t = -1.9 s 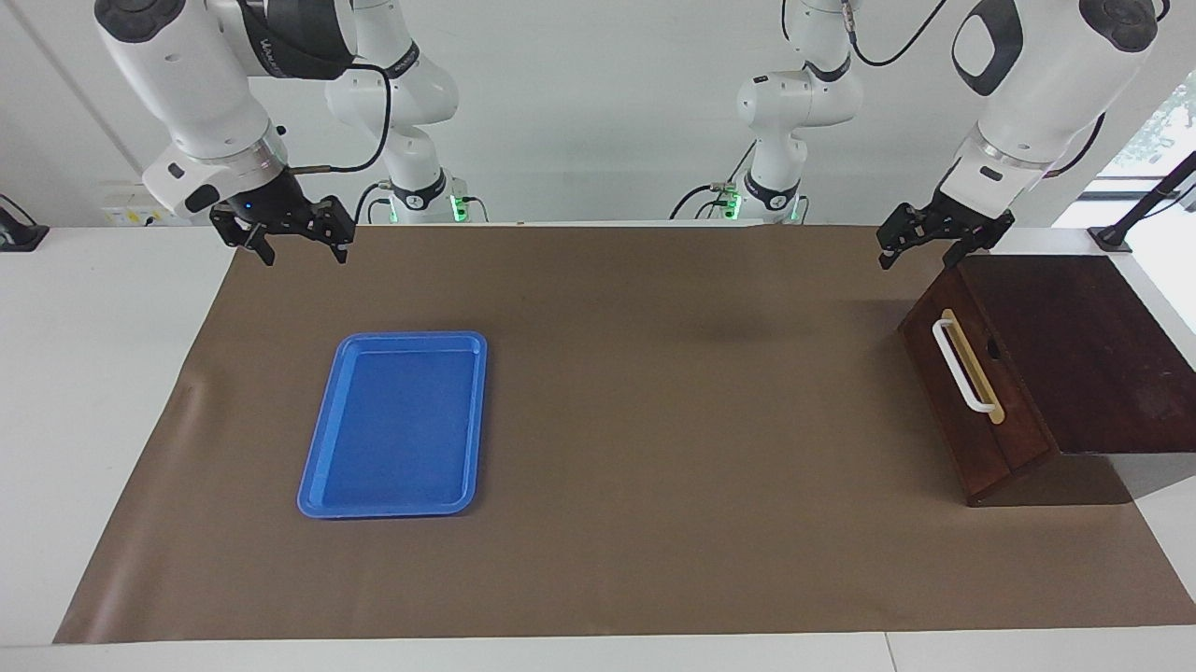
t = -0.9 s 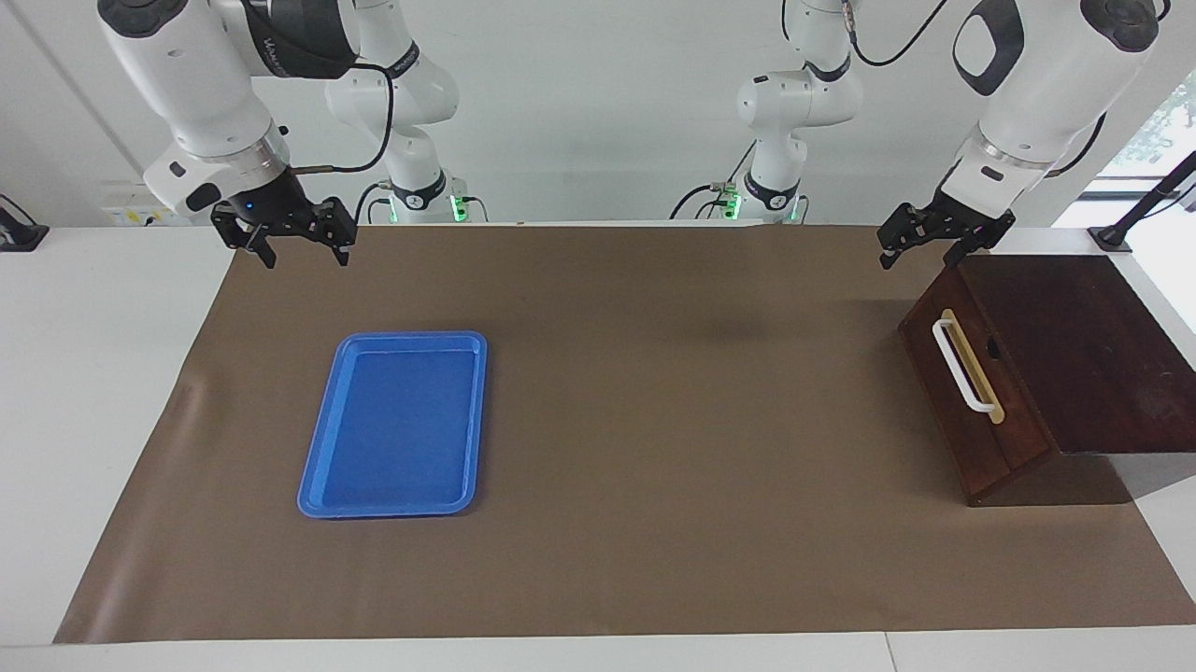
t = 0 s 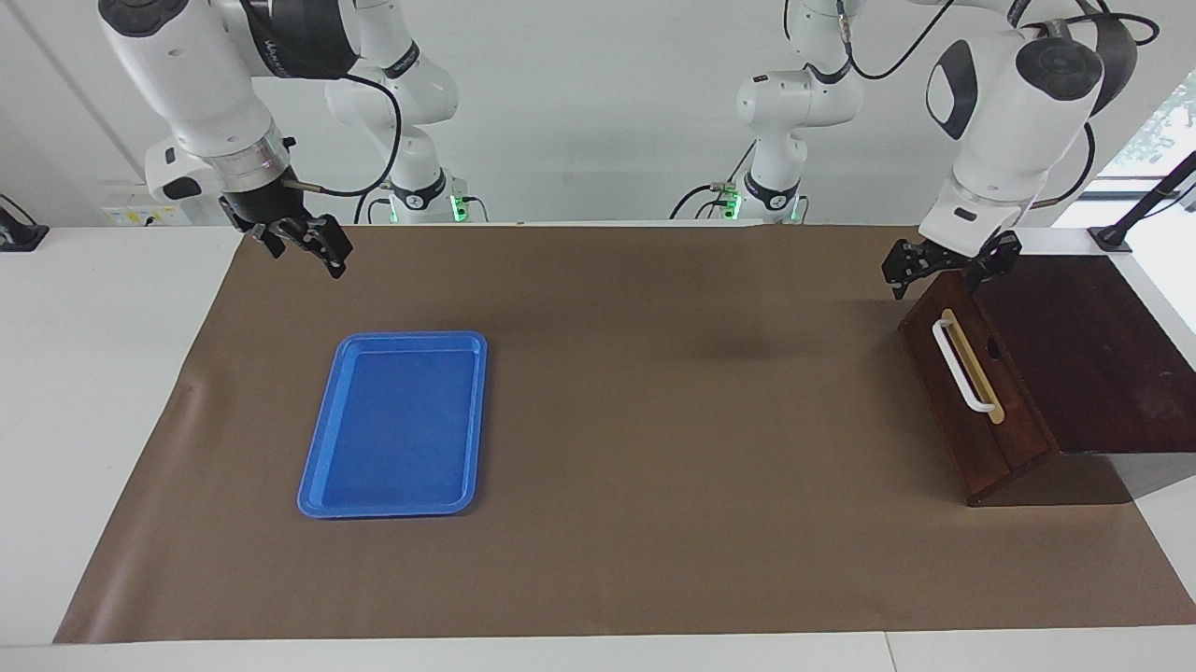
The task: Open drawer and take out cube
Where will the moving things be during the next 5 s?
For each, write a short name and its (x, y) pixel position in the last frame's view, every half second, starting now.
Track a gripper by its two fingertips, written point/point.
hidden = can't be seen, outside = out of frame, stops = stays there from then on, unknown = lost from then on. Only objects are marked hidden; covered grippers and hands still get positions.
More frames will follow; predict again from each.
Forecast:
wooden drawer with white handle: (1032, 375) (1032, 375) (1032, 375) (1032, 375) (1032, 375) (1011, 376) (983, 377) (958, 377) (944, 380) stops
yellow cube: hidden hidden hidden hidden hidden hidden hidden (934, 347) (919, 350) stops
robot's left gripper: (901, 296)/(966, 290) (892, 347)/(957, 342) (901, 372)/(964, 366) (907, 381)/(969, 376) (905, 388)/(967, 383) (878, 396)/(939, 389) (839, 403)/(897, 393) (817, 405)/(873, 394) (800, 408)/(855, 395) (804, 406)/(857, 391) (801, 397)/(854, 381)
robot's right gripper: (281, 253)/(337, 273) (310, 247)/(347, 283) (354, 250)/(372, 293) (387, 257)/(394, 305) (418, 275)/(418, 324) (476, 291)/(483, 339) (521, 311)/(529, 359) (540, 305)/(551, 352) stops

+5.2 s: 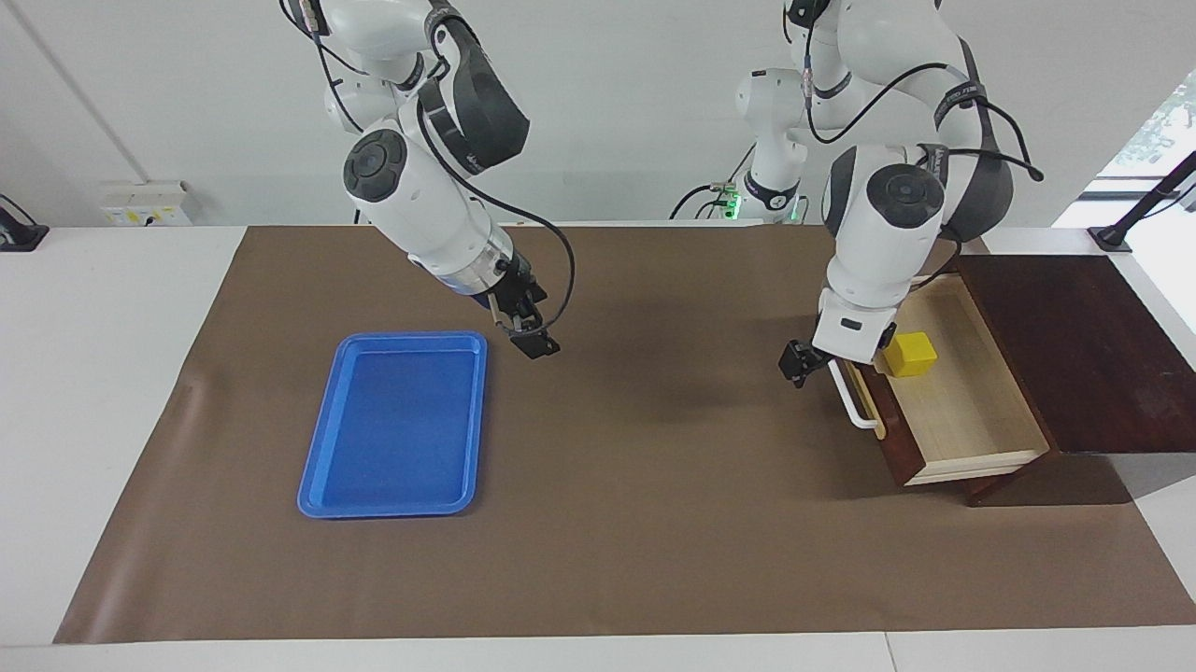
yellow cube: (910, 353) (910, 353) (910, 353) (910, 353) (910, 353) (910, 353) (910, 353) (907, 349) (917, 342) (801, 345) (743, 338)
robot's left gripper: (800, 384)/(853, 366) (866, 376)/(901, 337) (978, 356)/(972, 306) (970, 359)/(939, 312) (936, 360)/(909, 314) (935, 365)/(908, 320) (934, 368)/(907, 324) (923, 363)/(908, 337) (943, 357)/(927, 328) (819, 362)/(804, 333) (761, 352)/(747, 323)
robot's right gripper: (541, 301)/(553, 349) (541, 301)/(553, 349) (541, 300)/(553, 349) (541, 300)/(553, 349) (541, 300)/(553, 349) (549, 298)/(560, 346) (587, 319)/(597, 369) (606, 331)/(616, 382) (616, 336)/(625, 387) stops

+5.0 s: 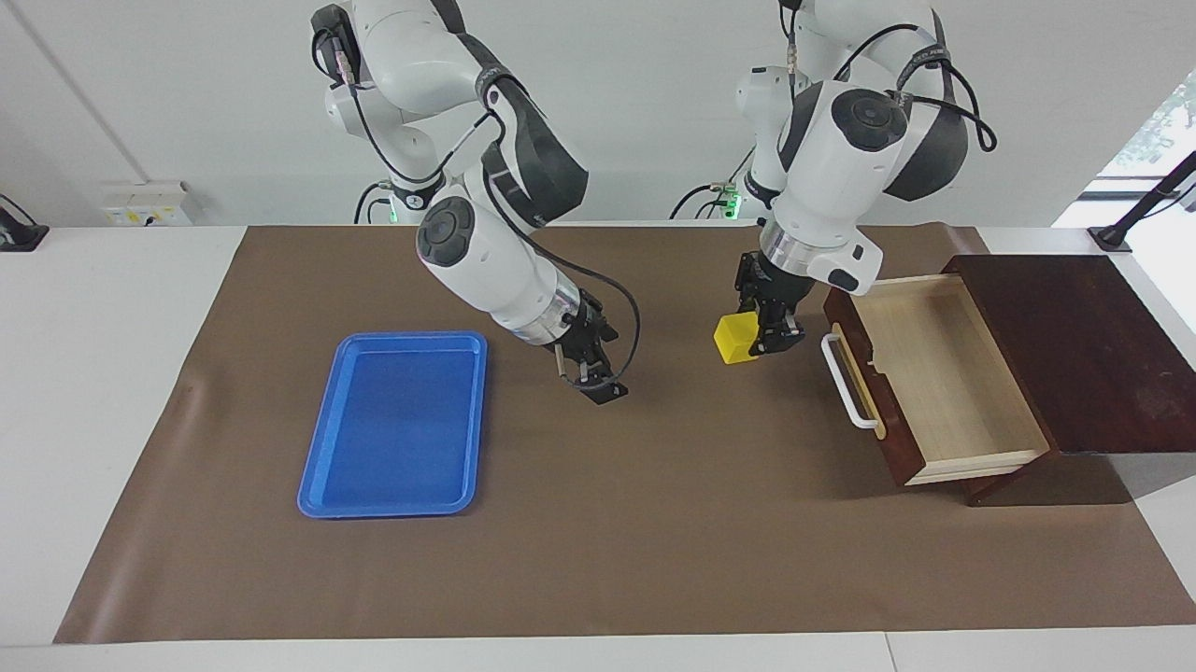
yellow cube: (740, 338) (718, 342) (701, 345) stops
robot's left gripper: (758, 352)/(744, 323) (723, 353)/(710, 325) (718, 360)/(704, 332) stops
robot's right gripper: (612, 341)/(621, 392) (600, 350)/(609, 401) (613, 348)/(621, 397) (632, 335)/(646, 381) (643, 326)/(662, 369) (649, 325)/(668, 366) (658, 342)/(677, 385) (671, 335)/(689, 378) (677, 332)/(695, 374) (682, 343)/(695, 370) (682, 344)/(694, 371)

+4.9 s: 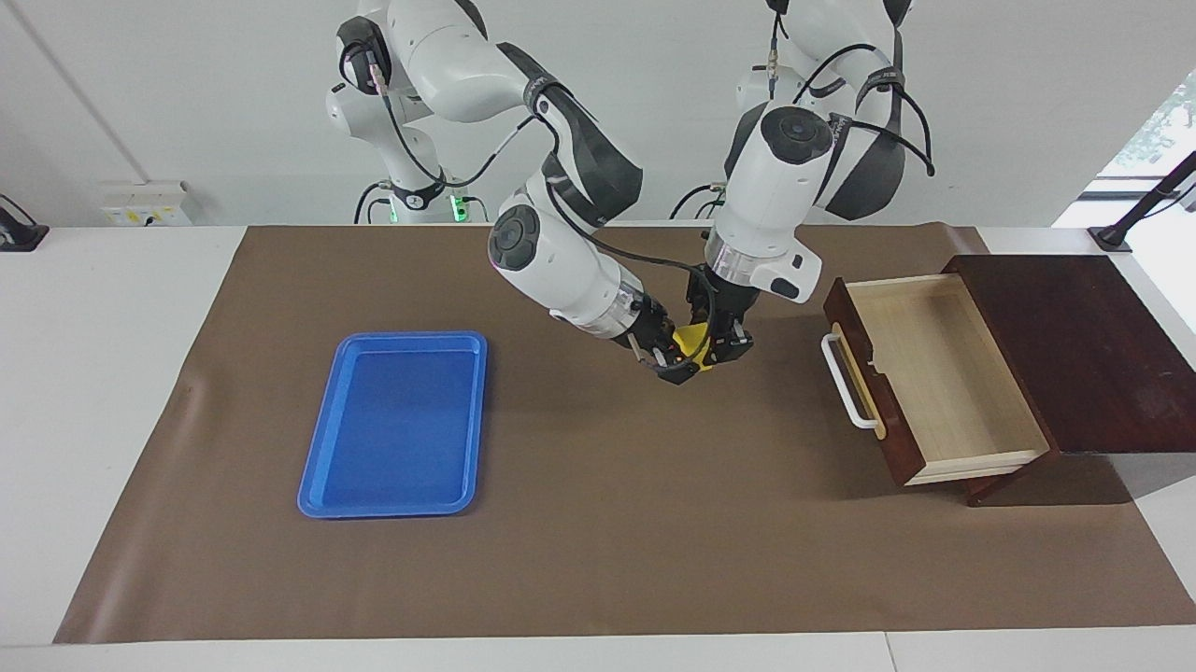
wooden drawer with white handle: (936, 381) (936, 381) (936, 381) (944, 380) (952, 379) (980, 378) (1017, 376) (1031, 375) stops
yellow cube: (693, 345) (692, 351) (647, 377) (546, 389) (443, 402) (397, 402) (395, 398) stops
robot's left gripper: (710, 362)/(696, 334) (741, 374)/(713, 327) (822, 390)/(794, 342) (860, 390)/(835, 342) (877, 391)/(853, 343) (926, 387)/(901, 340) (978, 382)/(952, 335) (996, 380)/(971, 333) (989, 368)/(971, 320) (948, 331)/(969, 292) (907, 294)/(955, 279)
robot's right gripper: (682, 343)/(694, 371) (680, 345)/(692, 373) (638, 371)/(647, 400) (502, 404)/(500, 437) (431, 401)/(424, 432) (403, 392)/(396, 421) (404, 389)/(397, 417) (397, 388)/(390, 415) (399, 386)/(392, 413) (396, 373)/(386, 418) (381, 328)/(387, 372)

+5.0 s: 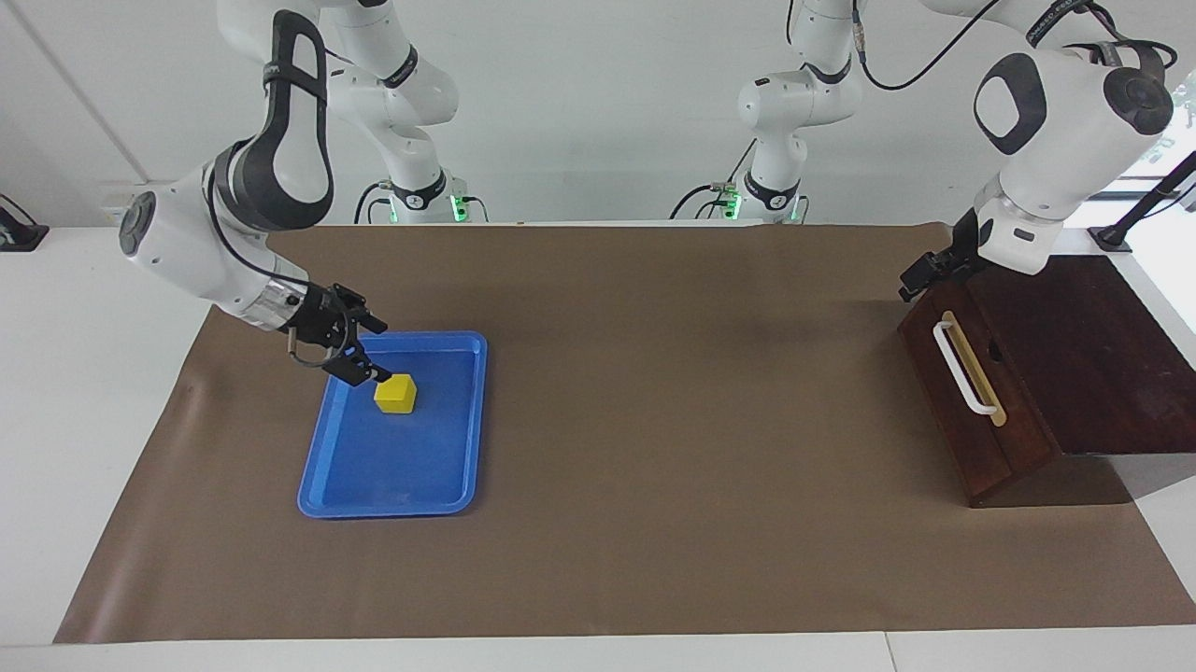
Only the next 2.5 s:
robot's left gripper: (908, 298)/(955, 281) (892, 272)/(947, 266) (883, 270)/(939, 269) stops
robot's right gripper: (384, 333)/(387, 377) (326, 283)/(363, 308) (285, 272)/(347, 272) (274, 273)/(338, 272) (285, 272)/(350, 269) (283, 271)/(348, 268)

